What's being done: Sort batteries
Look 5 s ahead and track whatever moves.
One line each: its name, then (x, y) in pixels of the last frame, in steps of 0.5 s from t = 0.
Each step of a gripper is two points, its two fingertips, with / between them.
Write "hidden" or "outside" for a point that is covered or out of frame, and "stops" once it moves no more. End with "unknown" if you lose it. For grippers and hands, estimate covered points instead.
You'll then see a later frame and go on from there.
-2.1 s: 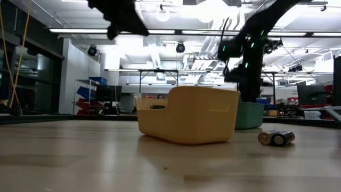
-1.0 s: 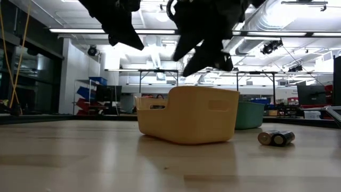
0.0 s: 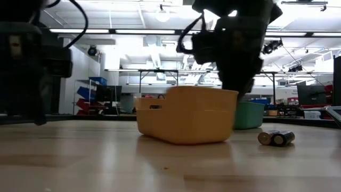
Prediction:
yellow plastic bin: (185, 115) (157, 114) (128, 114) (117, 114) stops
black and copper battery: (269, 138) (269, 138) (269, 138) (269, 138) (269, 138) (269, 138) (269, 138) (269, 138) (269, 138) (269, 138) (258, 137)
black and copper battery: hidden hidden (151, 124) hidden hidden (172, 117) (136, 56) hidden hidden hidden hidden
robot's left gripper: (43, 124)/(43, 124) (29, 126)/(29, 126) (41, 126)/(41, 126) (45, 123)/(45, 123) (56, 120)/(56, 120) (57, 120)/(57, 120) (69, 118)/(69, 118) (68, 121)/(68, 121) (69, 121)/(69, 121) stops
robot's right gripper: (223, 115)/(223, 115) (149, 88)/(149, 88) (169, 74)/(169, 74) (135, 108)/(140, 110) (148, 136)/(151, 135) (169, 120)/(169, 120) (129, 54)/(130, 57) (177, 70)/(176, 81) (274, 74)/(256, 85) (271, 131)/(248, 128) (267, 149)/(246, 144)

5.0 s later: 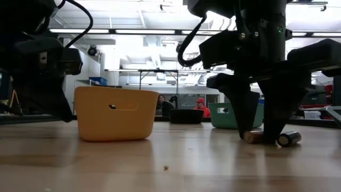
black and copper battery: (258, 137) (199, 91) hidden hidden hidden hidden hidden hidden hidden hidden hidden
black and copper battery: (289, 139) (288, 139) (288, 139) (277, 133) (222, 106) (167, 79) hidden hidden hidden hidden hidden
robot's right gripper: (267, 149)/(246, 144) (200, 97)/(199, 97) (138, 62)/(139, 68) (262, 104)/(246, 107) (310, 152)/(284, 147) (173, 85)/(172, 85) (129, 56)/(129, 62) (280, 97)/(266, 103) outside/(340, 118) outside outside

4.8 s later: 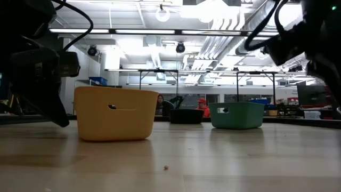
yellow plastic bin: (116, 114) (116, 114) (116, 114) (116, 114) (116, 114) (116, 114) (116, 114) (116, 114) (121, 114) (136, 114) (146, 114)
robot's left gripper: (66, 126)/(66, 126) (68, 125)/(68, 125) (69, 124)/(69, 124) (69, 124)/(69, 124) (53, 131)/(53, 131) (19, 134)/(19, 134) (41, 121)/(41, 121) (68, 105)/(68, 105) (83, 121)/(83, 121) (116, 118)/(116, 118) (84, 120)/(84, 120)
robot's right gripper: outside outside outside outside (221, 97)/(223, 98) (139, 51)/(140, 55) (124, 35)/(129, 50) (174, 43)/(176, 53) (236, 88)/(236, 88) (216, 120)/(216, 120) (231, 120)/(231, 120)

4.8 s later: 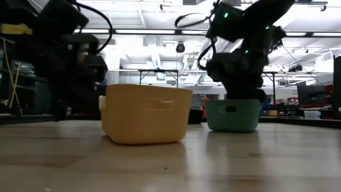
yellow plastic bin: (145, 114) (146, 114) (151, 114) (159, 114) stops
green plastic bin: (232, 116) (243, 116) (246, 116) (242, 116) stops
robot's left gripper: (105, 116)/(105, 116) (72, 120)/(72, 120) (104, 109)/(104, 109) (143, 108)/(143, 108) (129, 76)/(129, 76) (98, 28)/(98, 28) (82, 47)/(82, 47) (83, 49)/(83, 49) stops
robot's right gripper: (228, 123)/(228, 123) (248, 121)/(248, 121) (238, 116)/(238, 116) (228, 113)/(228, 113) (223, 81)/(223, 81) (228, 17)/(228, 17) (251, 10)/(251, 10) (252, 29)/(252, 29) (253, 64)/(253, 64) (263, 95)/(263, 95) (267, 83)/(267, 83)

